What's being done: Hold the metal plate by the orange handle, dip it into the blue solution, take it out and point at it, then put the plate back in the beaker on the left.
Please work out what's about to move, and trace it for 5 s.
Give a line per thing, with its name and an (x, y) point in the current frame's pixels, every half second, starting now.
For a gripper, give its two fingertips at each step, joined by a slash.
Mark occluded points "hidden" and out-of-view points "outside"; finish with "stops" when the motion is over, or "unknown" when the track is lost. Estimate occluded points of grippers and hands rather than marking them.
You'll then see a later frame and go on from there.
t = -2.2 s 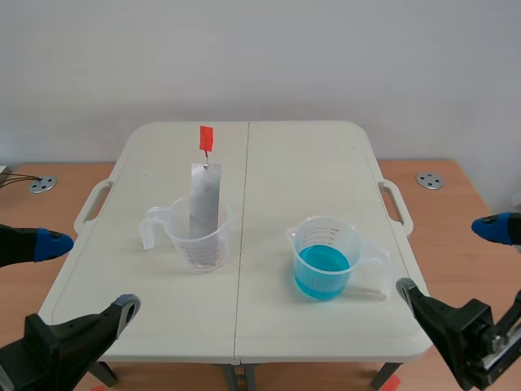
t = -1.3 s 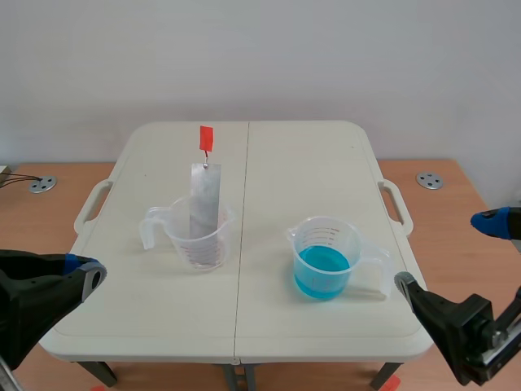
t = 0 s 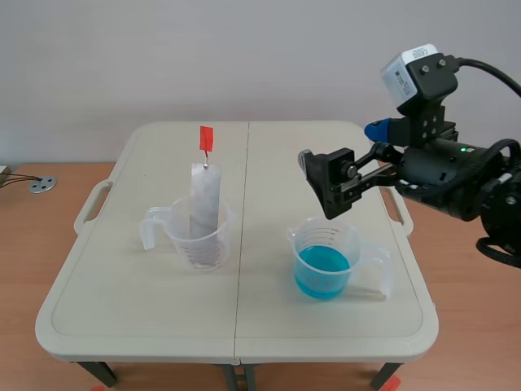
metal plate with orange handle: (204, 204) (204, 204) (204, 204) (204, 204) (204, 204) (201, 204) (195, 204) (189, 198) (187, 167) (187, 131) (204, 105)
robot's left gripper: outside outside outside outside (16, 389)/(16, 389) stops
robot's right gripper: (311, 155)/(372, 134) (245, 142)/(300, 128) (198, 129)/(254, 119) (166, 139)/(222, 131) (185, 140)/(211, 135) (198, 138)/(200, 137) (190, 135)/(192, 135) (173, 136)/(174, 136) (155, 122)/(157, 122) (163, 49)/(165, 48) outside

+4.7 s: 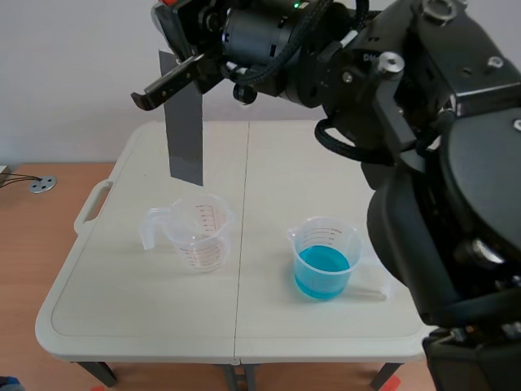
metal plate with orange handle: (182, 110) (218, 101) (260, 109) (305, 121) (340, 131) stops
robot's left gripper: outside (26, 356)/(26, 356) (72, 280)/(72, 280) (101, 250)/(101, 250) (130, 221)/(130, 221) (200, 206)/(200, 206) (247, 206)/(247, 206) (283, 192)/(283, 192) (293, 197)/(293, 197) (293, 197)/(293, 197) (249, 203)/(249, 203)
robot's right gripper: (165, 14)/(168, 13) outside (252, 17)/(254, 16) (331, 33)/(333, 32) (351, 30)/(354, 29) (351, 31)/(354, 30) (351, 34)/(353, 33) stops

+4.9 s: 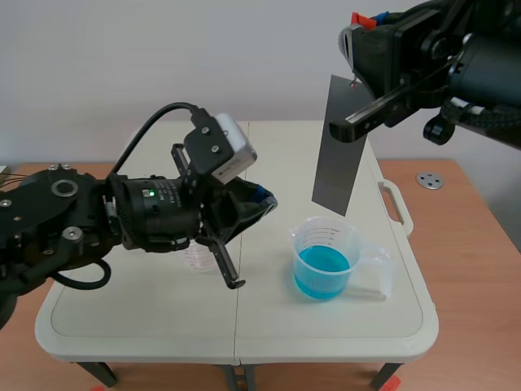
metal plate with orange handle: (341, 134) (343, 138) (335, 171) (331, 199) (331, 221) (332, 239) (333, 239) (334, 239) (334, 239) (333, 239) (334, 232)
robot's left gripper: (271, 201)/(271, 201) (171, 223)/(171, 223) (72, 292)/(72, 292) outside outside stops
robot's right gripper: (351, 35)/(353, 34) (351, 40)/(353, 39) (341, 88)/(343, 87) (335, 125)/(337, 124) (331, 160)/(333, 160) (327, 185)/(328, 184) (332, 185)/(334, 185) stops

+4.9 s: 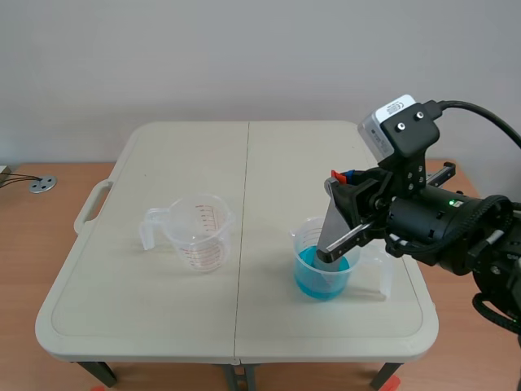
metal plate with orange handle: (333, 239) (338, 202) (341, 167) (341, 137) (340, 127) (339, 129) stops
robot's left gripper: outside outside outside (70, 303)/(70, 303) (160, 214)/(160, 214) (241, 173)/(241, 173) (281, 189)/(281, 189) (276, 202)/(276, 202) (276, 202)/(276, 202) (267, 202)/(267, 202) (151, 238)/(151, 238)
robot's right gripper: (332, 184)/(333, 183) (339, 141)/(341, 140) (346, 93)/(348, 92) (350, 38)/(352, 37) (350, 24)/(352, 23) (348, 27)/(350, 26) stops

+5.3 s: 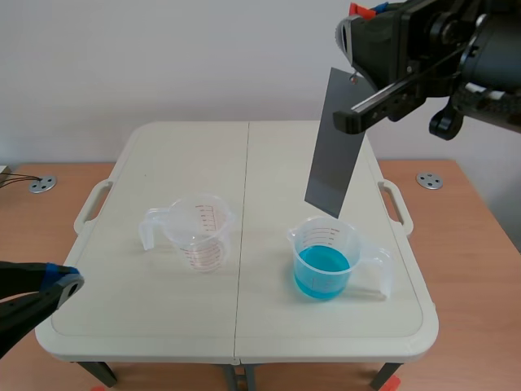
metal plate with orange handle: (339, 131) (333, 119) (314, 90) (282, 80) (244, 94) (211, 99) (181, 112) (189, 130) (191, 158) (194, 182) (192, 202)
robot's left gripper: (74, 280)/(74, 280) outside outside outside outside outside outside outside outside outside outside
robot's right gripper: (348, 29)/(350, 28) (348, 26)/(351, 25) outside outside (229, 0)/outside (196, 4)/(197, 3) (149, 12)/(151, 11) (159, 50)/(161, 49) (168, 86)/(169, 85) (175, 118)/(177, 117) (175, 147)/(176, 147)

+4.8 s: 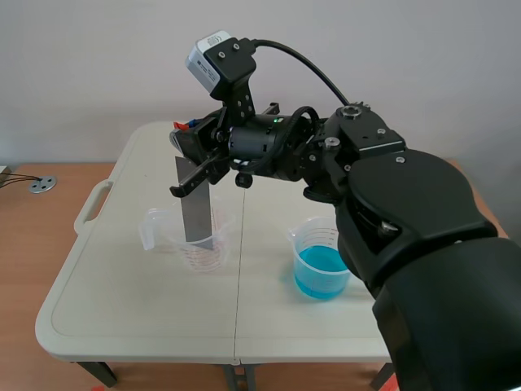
metal plate with orange handle: (195, 195) (188, 212) (196, 210) (204, 208) (211, 207) stops
robot's left gripper: outside outside outside outside outside outside/(19, 338) (28, 199)/(89, 263) (38, 137)/(107, 212) (46, 145)/(114, 220) stops
robot's right gripper: (178, 135)/(179, 134) (165, 157)/(167, 156) (150, 175)/(185, 146) (157, 154)/(214, 121) (202, 114)/(269, 80) (295, 173)/(359, 136) (335, 208)/(396, 173) (336, 213)/(397, 177) stops

